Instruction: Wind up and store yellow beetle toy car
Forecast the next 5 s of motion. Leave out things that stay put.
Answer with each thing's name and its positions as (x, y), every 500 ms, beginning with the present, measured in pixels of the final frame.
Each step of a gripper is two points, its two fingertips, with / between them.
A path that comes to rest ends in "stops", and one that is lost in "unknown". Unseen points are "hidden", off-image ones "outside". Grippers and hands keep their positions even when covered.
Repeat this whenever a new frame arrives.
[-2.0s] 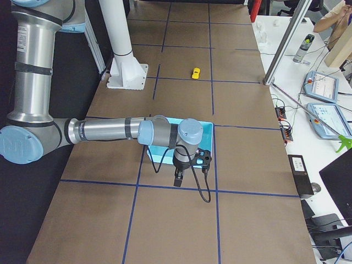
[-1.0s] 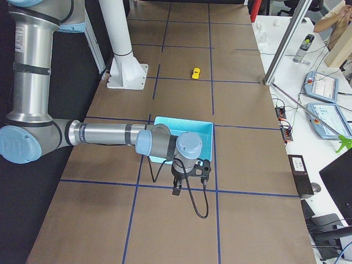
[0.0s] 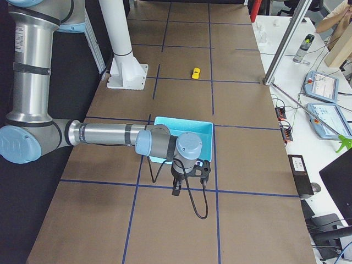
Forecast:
robot's left gripper: outside outside (210, 5)/(204, 11) (207, 19)/(196, 22) (199, 35)/(188, 35) (199, 49)/(188, 46) (201, 59)/(189, 56) (201, 66)/(190, 64) (201, 68)/(190, 65) (203, 69)/(191, 67) (201, 72)/(190, 69)

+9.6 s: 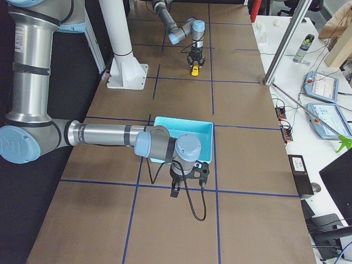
yellow beetle toy car: (195, 70) (195, 73) (194, 77) (194, 80) (191, 93) (189, 106) (187, 119) stops
robot's left gripper: (197, 70)/(192, 70) (199, 66)/(193, 65) (200, 62)/(192, 61) (202, 61)/(191, 59) (206, 55)/(195, 54) (211, 40)/(200, 40) (215, 26)/(205, 28) (218, 11)/(210, 15) (212, 2)/(207, 6) outside/(200, 1) outside
robot's right gripper: (177, 173)/(174, 192) (177, 173)/(174, 192) (177, 173)/(174, 193) (177, 173)/(174, 192) (178, 173)/(174, 192) (179, 171)/(176, 191) (186, 155)/(185, 173) (193, 126)/(198, 142) (191, 109)/(200, 121) (192, 103)/(203, 112) (191, 102)/(203, 110)

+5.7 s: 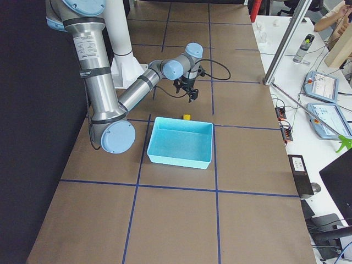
robot's right gripper: (178, 94)/(189, 102) (173, 99)/(186, 104) (174, 111)/(188, 114) (177, 117)/(191, 119) (179, 118)/(193, 119) (181, 118)/(195, 119) (183, 118)/(197, 119) (183, 118)/(196, 119) (182, 119)/(195, 120) (181, 120)/(193, 121) (185, 119)/(191, 120)

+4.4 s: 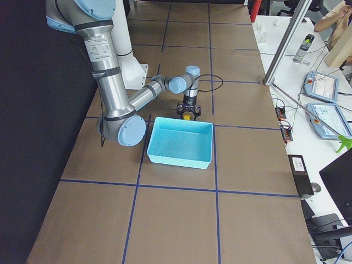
yellow beetle toy car: (186, 120) (188, 118) (192, 112) (196, 105) (192, 115) (187, 127) (184, 136) (185, 141) stops
robot's right gripper: (181, 120)/(194, 121) (184, 120)/(191, 121) (190, 114)/(197, 115) (193, 104)/(200, 105) (185, 114)/(193, 115) (180, 129)/(188, 129) (180, 135)/(188, 136) (181, 140)/(188, 140) (180, 139)/(188, 140) (177, 134)/(193, 136) (186, 134)/(202, 138)

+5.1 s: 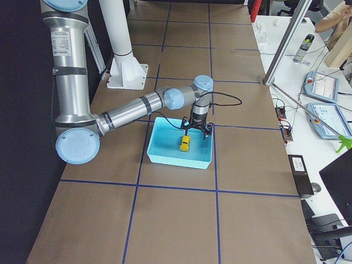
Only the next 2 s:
robot's right gripper: (187, 136)/(204, 141) (186, 162)/(202, 174) (185, 173)/(188, 194) (188, 170)/(183, 189) (187, 175)/(182, 195)

